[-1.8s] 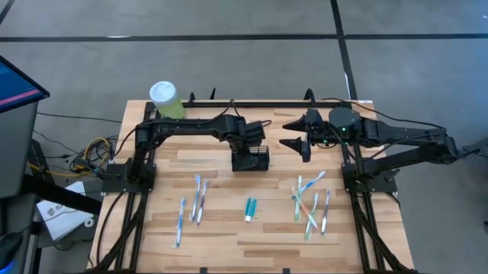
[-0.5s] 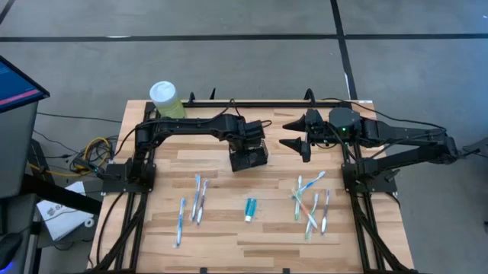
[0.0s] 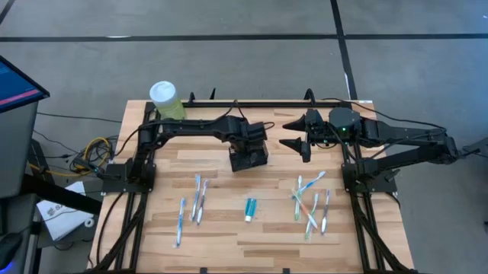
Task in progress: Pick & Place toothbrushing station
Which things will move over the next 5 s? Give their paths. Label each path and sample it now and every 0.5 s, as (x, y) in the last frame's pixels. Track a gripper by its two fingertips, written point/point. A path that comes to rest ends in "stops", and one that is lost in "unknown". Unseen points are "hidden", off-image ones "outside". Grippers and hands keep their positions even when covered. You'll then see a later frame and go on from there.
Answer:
robot's left gripper: (245, 153)/(245, 157) (243, 149)/(244, 155) (244, 148)/(245, 158) (246, 144)/(247, 156) (246, 138)/(251, 150) (242, 137)/(250, 145) (224, 168)/(232, 175) (226, 192)/(232, 200) (225, 207)/(231, 213) (220, 215)/(227, 219) (218, 220)/(224, 225)
robot's right gripper: (279, 141)/(282, 128) (279, 141)/(282, 128) (279, 141)/(282, 128) (279, 141)/(282, 128) (279, 141)/(283, 127) (281, 140)/(284, 128) (280, 149)/(281, 140) (269, 176)/(272, 166) (277, 218)/(275, 206) (264, 209)/(259, 200) (257, 205)/(249, 196)

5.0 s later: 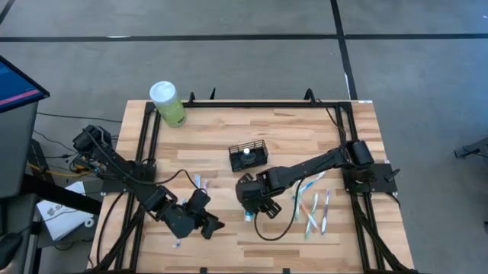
robot's right gripper: (257, 205)/(249, 196) (255, 207)/(247, 198) (253, 207)/(245, 198) (256, 212)/(248, 203) (255, 213)/(251, 206) (256, 213)/(252, 205) (257, 213)/(253, 205) (257, 213)/(253, 205) (255, 212)/(251, 203) (252, 215)/(249, 208) (252, 214)/(251, 210)

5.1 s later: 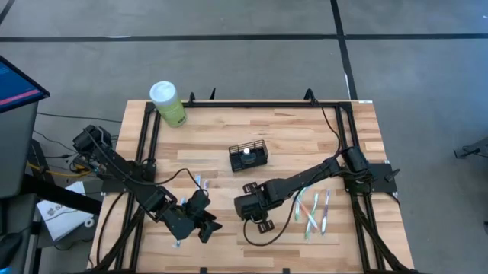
teal toothpaste tube: hidden (250, 213) (250, 213) hidden hidden hidden (249, 218) (248, 218) (247, 221) (248, 225) (249, 225)
robot's right gripper: (253, 215)/(252, 211) (253, 217)/(250, 205) (256, 218)/(252, 204) (258, 217)/(256, 210) (254, 218)/(253, 217) (254, 219)/(254, 217) (252, 226)/(252, 210) (250, 224)/(250, 209) (253, 227)/(253, 212) stops

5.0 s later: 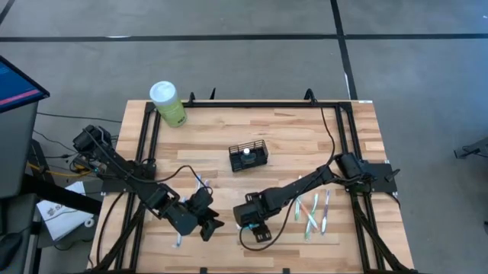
teal toothpaste tube: (249, 225) (246, 222) (246, 223) (241, 221) (228, 211) (238, 216) (234, 212) (232, 211) (232, 212) (229, 209) (228, 205)
robot's left gripper: (218, 216)/(224, 224) (218, 216)/(224, 224) (218, 214)/(223, 222) (207, 205)/(211, 214) (210, 204)/(213, 217) (218, 210)/(220, 224) (215, 215)/(217, 227) (214, 207)/(220, 214) (218, 212)/(222, 217) (216, 205)/(217, 209) (216, 207)/(217, 211)
robot's right gripper: (255, 230)/(252, 217) (254, 226)/(252, 220) (255, 225)/(253, 219) (252, 226)/(251, 220) (233, 211)/(231, 205) (247, 219)/(244, 217) (241, 214)/(240, 209) (239, 214)/(238, 209) (237, 215)/(236, 210) (237, 213)/(235, 208) (234, 208)/(233, 203)

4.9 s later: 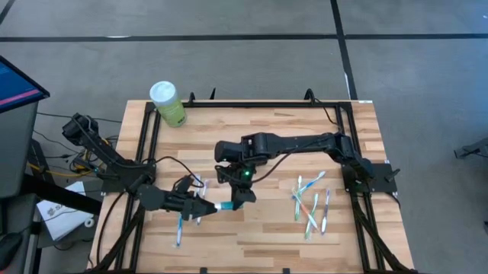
teal toothpaste tube: (228, 205) (227, 204) (227, 205) (227, 205) (228, 204) (231, 201) (234, 195) (238, 177) (242, 159) (245, 144) (247, 144)
robot's left gripper: (216, 207)/(217, 211) (217, 204)/(218, 207) (218, 204)/(219, 206) (218, 206)/(219, 207) (218, 207)/(219, 208) (218, 208)/(218, 210) (227, 191)/(228, 192) (223, 155)/(225, 157) (231, 145)/(233, 147) (239, 139)/(242, 142) (242, 138)/(244, 141)
robot's right gripper: (234, 208)/(233, 203) (234, 207)/(233, 203) (233, 207)/(232, 203) (233, 208)/(232, 203) (233, 208)/(232, 202) (233, 197)/(231, 187) (253, 172)/(252, 160) (264, 157)/(262, 143) (272, 147)/(270, 134) (287, 136)/(286, 117) (295, 139)/(292, 122)

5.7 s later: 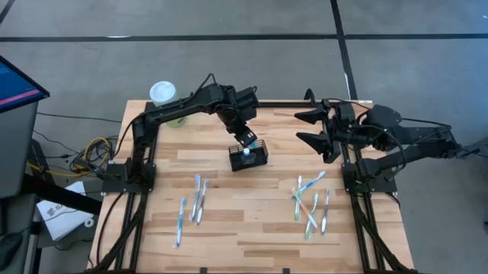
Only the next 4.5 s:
teal toothpaste tube: (249, 143) (247, 145) (245, 146) (243, 148) (243, 148) (243, 147) (243, 147) (243, 147) (243, 150) (243, 154)
robot's right gripper: (296, 133)/(294, 116) (288, 142)/(289, 125) (283, 148)/(288, 134) (282, 145)/(283, 142) (275, 151)/(275, 151) (271, 158)/(271, 158) (267, 161)/(267, 161) (261, 161)/(261, 161) stops

